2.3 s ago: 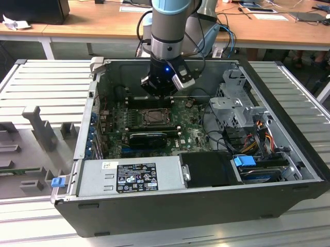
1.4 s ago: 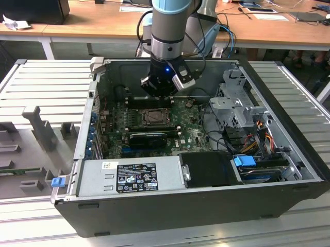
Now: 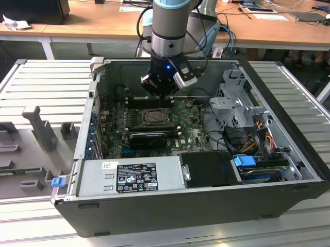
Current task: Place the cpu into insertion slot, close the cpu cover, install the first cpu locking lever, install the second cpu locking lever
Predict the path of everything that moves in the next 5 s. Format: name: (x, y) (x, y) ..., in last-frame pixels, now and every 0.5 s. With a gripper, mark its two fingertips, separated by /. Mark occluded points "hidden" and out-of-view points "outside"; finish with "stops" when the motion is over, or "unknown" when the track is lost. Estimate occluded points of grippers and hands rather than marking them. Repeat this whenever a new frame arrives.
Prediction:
gripper: (161, 105)/(161, 105) (162, 103)/(162, 103) (163, 108)/(162, 108) (163, 111)/(163, 111) (163, 113)/(163, 113) (164, 118)/(164, 118) (164, 119)/(164, 119) (161, 121)/(161, 121) (155, 121)/(155, 121) (152, 121)/(152, 121) (151, 122)/(151, 122)

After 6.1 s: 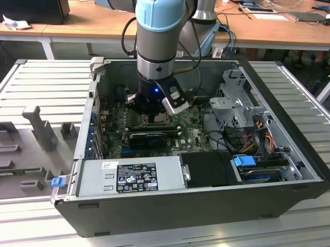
gripper: (151, 122)/(151, 122) (151, 124)/(151, 124) (150, 125)/(150, 125) (147, 126)/(147, 126) (144, 126)/(144, 126) stops

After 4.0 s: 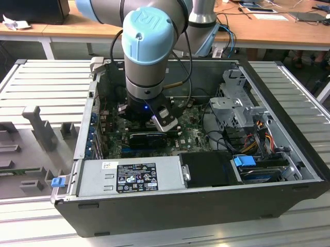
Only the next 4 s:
gripper: (143, 126)/(143, 126) (143, 127)/(143, 127) (143, 127)/(143, 127) (143, 127)/(143, 127) (142, 127)/(142, 127) (141, 125)/(141, 125) (141, 122)/(141, 122) stops

